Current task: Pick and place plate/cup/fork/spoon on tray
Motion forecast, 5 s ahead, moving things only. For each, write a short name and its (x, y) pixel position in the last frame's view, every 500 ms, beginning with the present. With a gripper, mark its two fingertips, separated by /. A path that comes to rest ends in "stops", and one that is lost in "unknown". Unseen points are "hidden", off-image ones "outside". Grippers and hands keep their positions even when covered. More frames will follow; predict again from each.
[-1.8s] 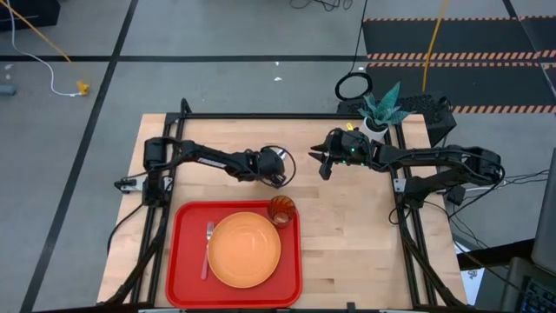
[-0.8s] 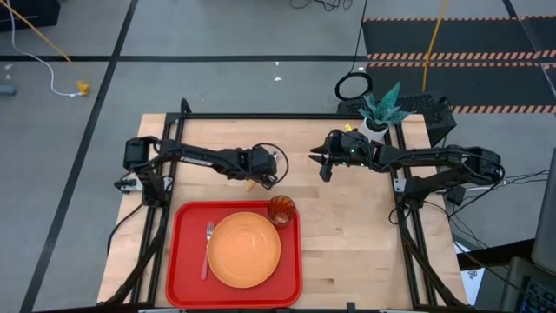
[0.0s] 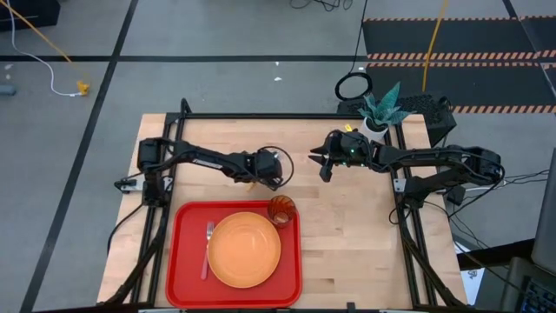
spoon with orange handle: (265, 170) (265, 170) (263, 171) (258, 172) (245, 180) (229, 197) (214, 218) (199, 234) (193, 244) (193, 246) hidden
robot's left gripper: (262, 166)/(269, 171) (262, 167)/(267, 171) (263, 170)/(265, 171) (256, 174)/(257, 176) (244, 177)/(246, 178) (225, 189)/(227, 190) (210, 210)/(212, 211) (192, 226)/(195, 226) (193, 239)/(196, 239) (192, 240)/(194, 240) (188, 240)/(196, 241)

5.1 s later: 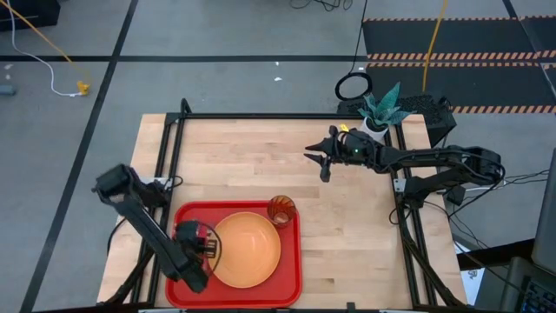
robot's left gripper: (186, 239)/(196, 240) (195, 194)/(201, 196) (199, 152)/(200, 152) (193, 132)/(194, 133) (227, 152)/(227, 152) (232, 159)/(232, 160) (234, 159)/(235, 160) (233, 155)/(233, 156) stops
robot's right gripper: (303, 154)/(304, 149) (306, 152)/(307, 147) (312, 145)/(312, 145) (315, 149)/(315, 148) (317, 155)/(317, 155) (326, 160)/(326, 160) (337, 161)/(337, 161) (343, 163)/(343, 163) (345, 177)/(345, 177) (347, 178)/(347, 178) (347, 182)/(347, 182)

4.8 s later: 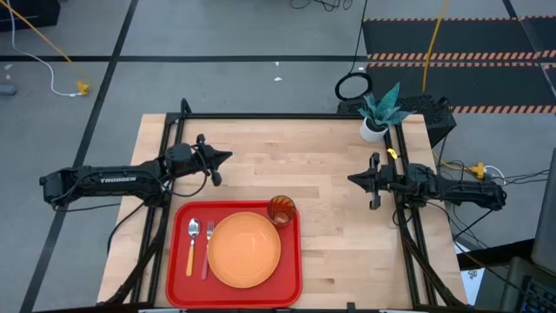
robot's left gripper: (232, 154)/(233, 154) (233, 153)/(233, 154) (227, 153)/(227, 154) (223, 159)/(223, 160) (226, 169)/(226, 169) (225, 176)/(225, 176) (218, 174)/(218, 174) (217, 177)/(217, 177) (216, 184)/(216, 184) stops

